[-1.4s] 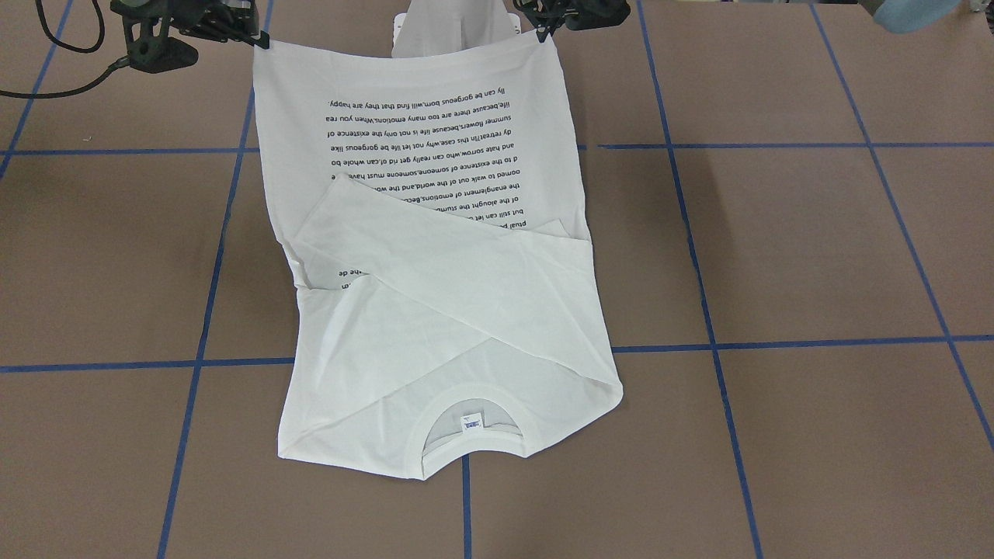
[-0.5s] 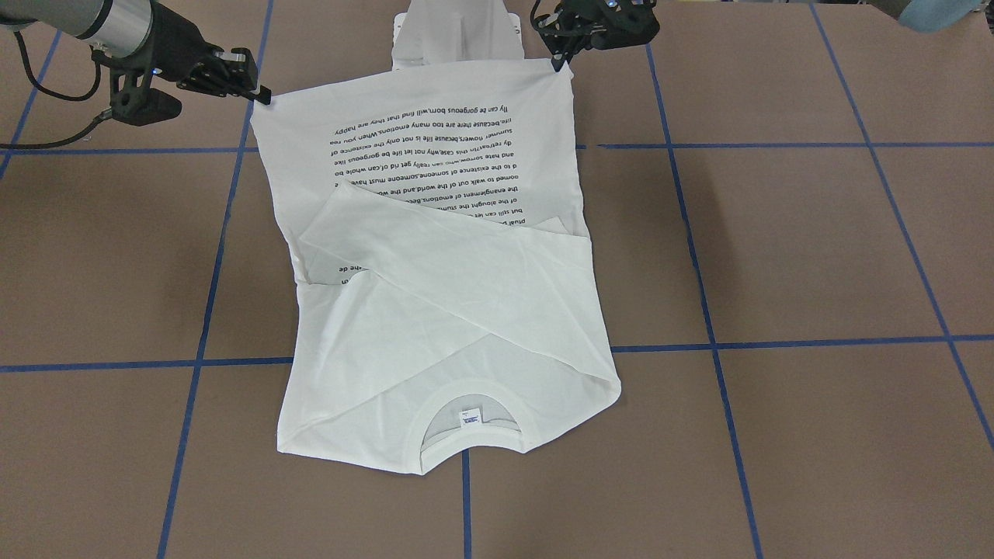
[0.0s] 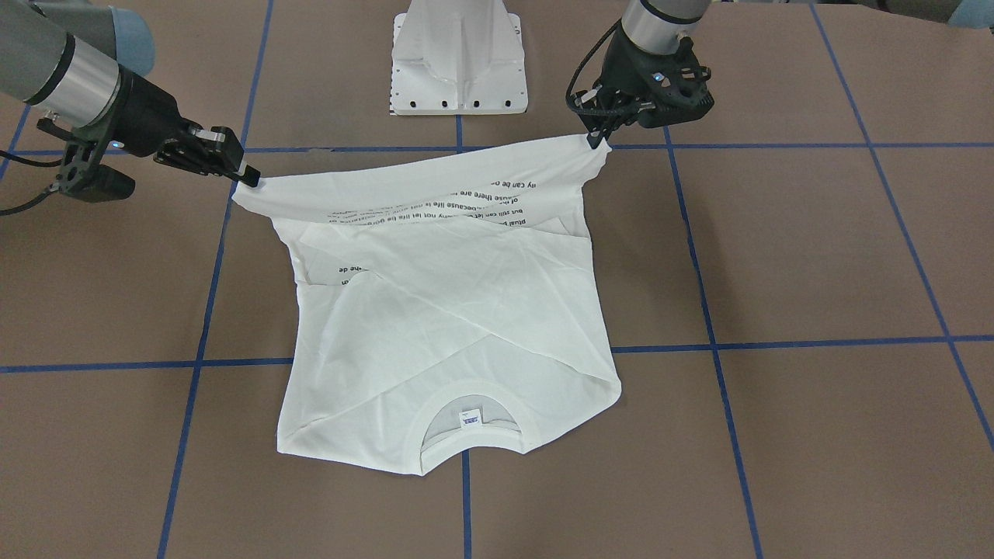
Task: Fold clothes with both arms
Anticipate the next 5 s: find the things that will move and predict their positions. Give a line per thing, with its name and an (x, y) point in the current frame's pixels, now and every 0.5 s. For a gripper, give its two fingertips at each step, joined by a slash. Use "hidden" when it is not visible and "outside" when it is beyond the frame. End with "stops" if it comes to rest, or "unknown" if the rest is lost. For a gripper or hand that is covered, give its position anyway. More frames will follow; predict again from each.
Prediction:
white T-shirt: (444, 301) (445, 315) (446, 329) (448, 340) (451, 346) (454, 353) stops
robot's left gripper: (594, 150)/(592, 150) (607, 210)/(605, 211) (624, 279)/(621, 280) (627, 348)/(625, 348) (638, 375)/(635, 376) (645, 384)/(643, 385) (644, 385)/(641, 385) (652, 385)/(637, 390) (683, 377)/(631, 398) (675, 368)/(623, 391) (668, 357)/(616, 380)
robot's right gripper: (257, 185)/(255, 185) (267, 268)/(266, 268) (287, 326)/(285, 326) (290, 362)/(288, 361) (283, 379)/(282, 379) (279, 381)/(277, 380) (297, 372)/(295, 371) (298, 372)/(286, 369) (306, 370)/(256, 359) (328, 304)/(278, 300) (335, 289)/(286, 286)

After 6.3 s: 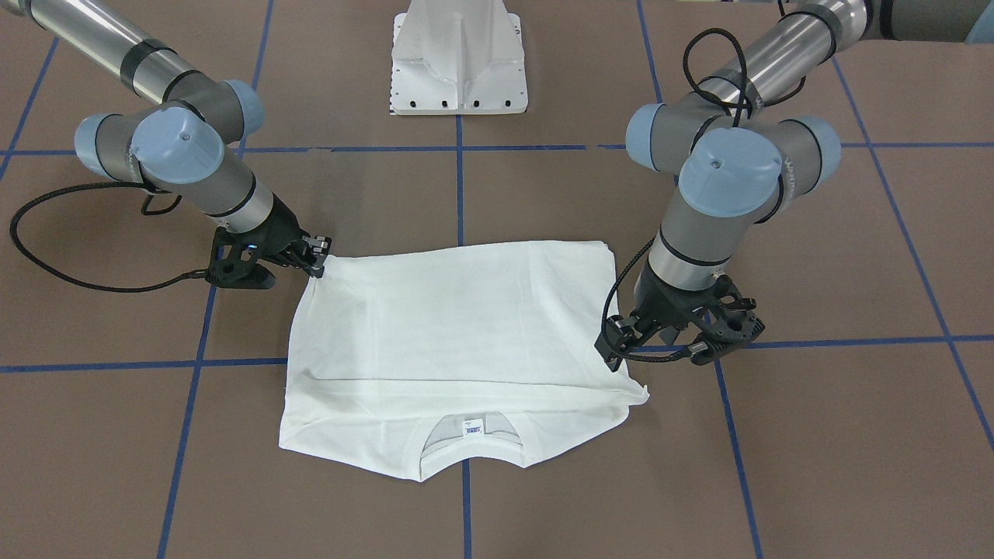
white T-shirt: (457, 353) (414, 323) (361, 251) (346, 226) (341, 211) (335, 197) stops
robot's left gripper: (662, 341)/(610, 363) (659, 322)/(606, 345) (656, 311)/(602, 333) (653, 305)/(598, 326) (618, 284)/(563, 301) (538, 220)/(488, 234) (508, 181)/(465, 200) (507, 176)/(468, 198) (507, 183)/(472, 204) (497, 181)/(468, 198) (497, 185)/(471, 199)
robot's right gripper: (312, 262)/(311, 262) (283, 214)/(282, 214) (268, 128)/(267, 128) (284, 57)/(282, 57) (293, 67)/(257, 77) (245, 103)/(196, 115) (226, 108)/(177, 122) stops

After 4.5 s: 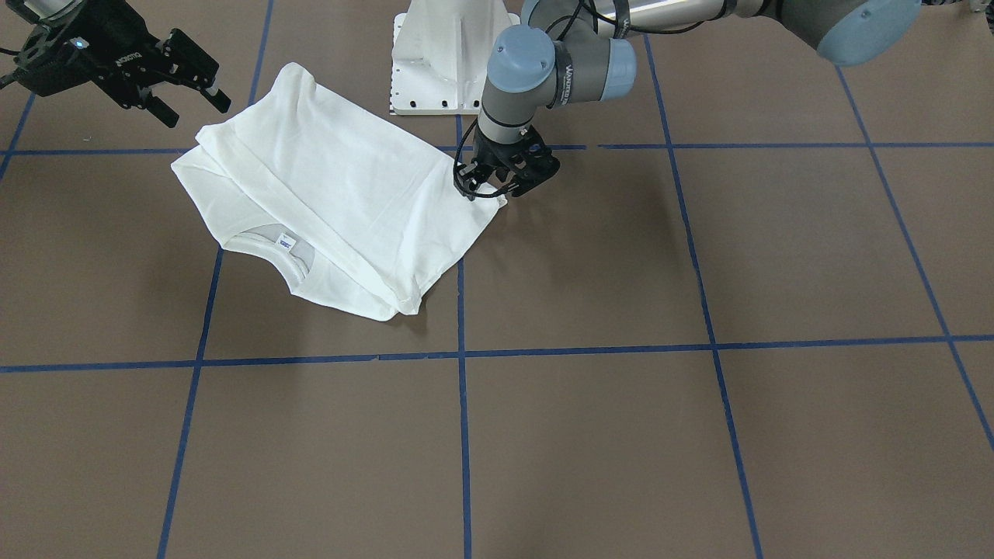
white T-shirt: (334, 194) (335, 195) (339, 199) (383, 231) (421, 269) (452, 313) (461, 325) (465, 330) stops
robot's left gripper: (497, 181)/(468, 198) (497, 185)/(471, 199) (490, 203)/(489, 203) (520, 243)/(519, 244) (579, 313)/(578, 314) (580, 405)/(579, 405) (584, 442)/(582, 443) (615, 441)/(574, 456) (664, 381)/(611, 394) (677, 301)/(624, 309) (674, 280)/(621, 285)
robot's right gripper: (227, 110)/(179, 124) (226, 110)/(178, 124) (225, 112)/(177, 125) (226, 117)/(177, 129) (227, 121)/(178, 133) (229, 126)/(180, 137) (233, 130)/(184, 141) (251, 144)/(202, 156) (297, 168)/(244, 181) (387, 181)/(328, 192) (444, 181)/(392, 195)

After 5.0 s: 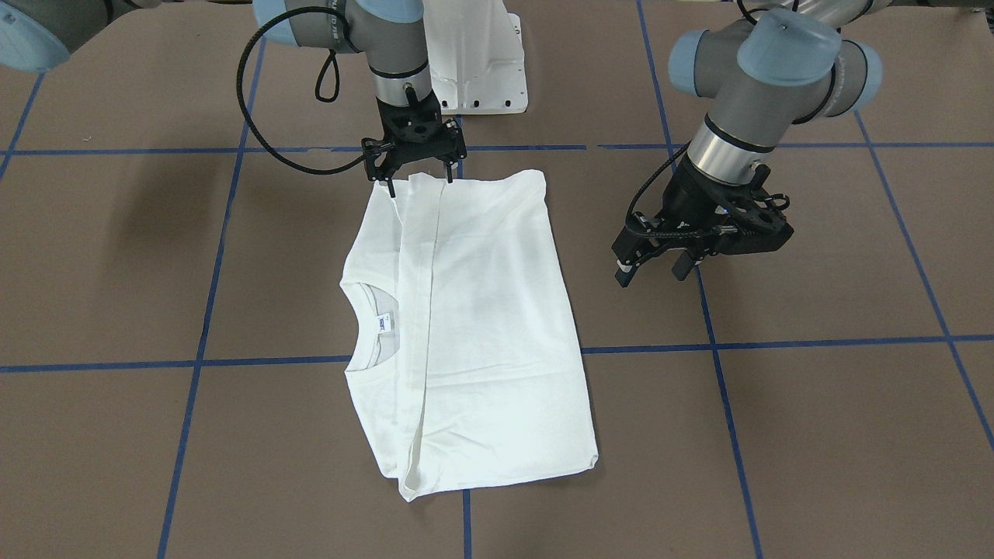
robot's left gripper: (673, 279)/(621, 284) (671, 277)/(619, 282) (670, 277)/(618, 282) (668, 278)/(616, 283) (668, 278)/(617, 284) (667, 277)/(615, 282) (665, 275)/(613, 280) (649, 268)/(598, 273) (635, 263)/(584, 268) stops
robot's right gripper: (447, 181)/(395, 195) (457, 181)/(409, 194) (451, 183)/(414, 194) (439, 192)/(419, 198) (447, 188)/(416, 198) (448, 189)/(410, 201) (438, 195)/(401, 207) (399, 196)/(361, 207) (357, 188)/(316, 199) (382, 208)/(336, 222) (416, 263)/(369, 278)

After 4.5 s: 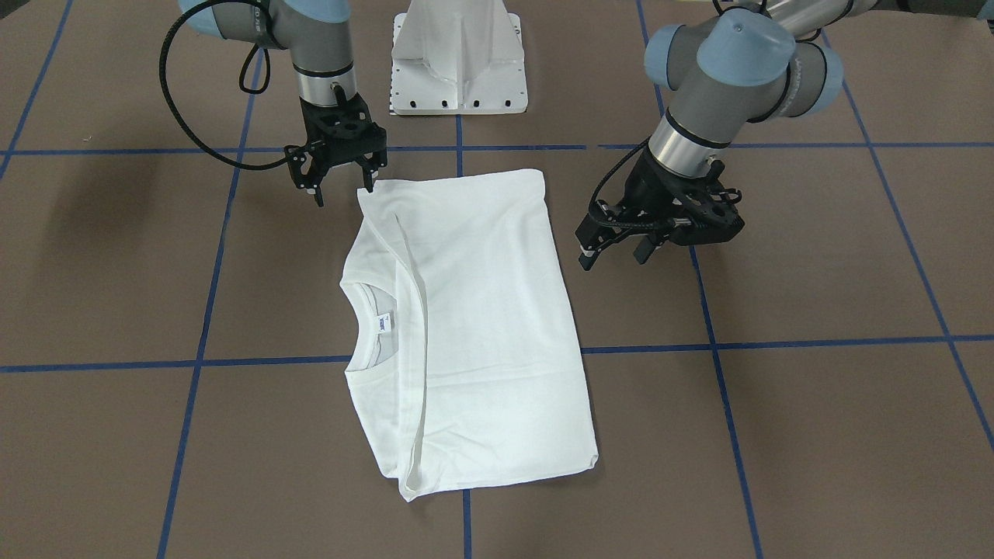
robot's left gripper: (635, 264)/(584, 269) (637, 266)/(586, 272) (637, 267)/(586, 272) (636, 267)/(586, 272) (634, 266)/(583, 271) (631, 263)/(580, 267) (587, 224)/(539, 229) (530, 175)/(487, 182) (532, 168)/(491, 179) (543, 171)/(503, 184) (548, 174)/(509, 188)
robot's right gripper: (382, 208)/(335, 221) (416, 263)/(369, 278) (421, 281)/(376, 296) (411, 281)/(366, 295) (362, 280)/(315, 295) (318, 268)/(265, 284) (339, 229)/(282, 251) (349, 194)/(292, 217) (355, 187)/(299, 210) stops

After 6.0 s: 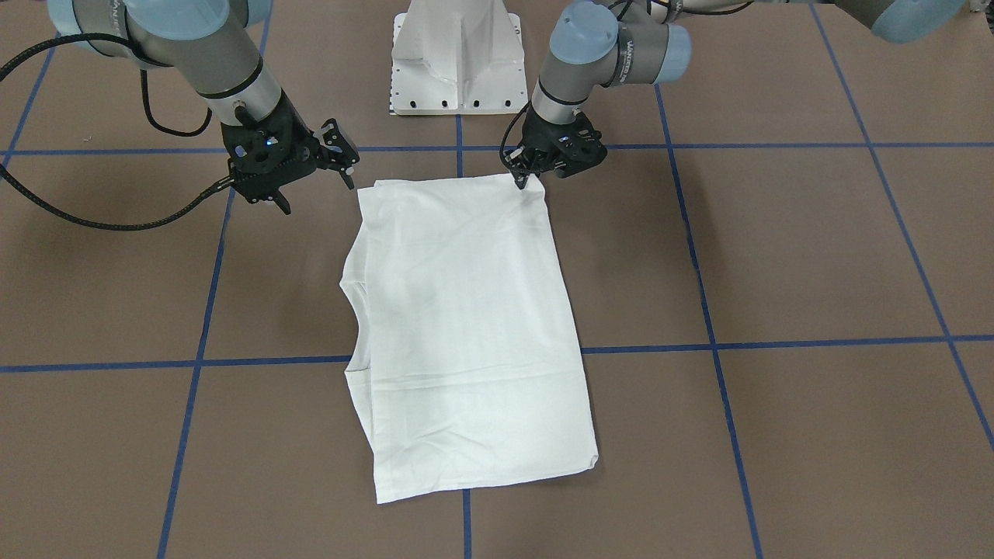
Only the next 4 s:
robot's left gripper: (530, 182)/(515, 188) (517, 170)/(515, 171) (518, 153)/(515, 154) stops
robot's right gripper: (349, 187)/(292, 210) (345, 183)/(287, 206) (364, 183)/(308, 190) (407, 172)/(359, 163) (408, 180)/(364, 164) (413, 191)/(369, 174) stops

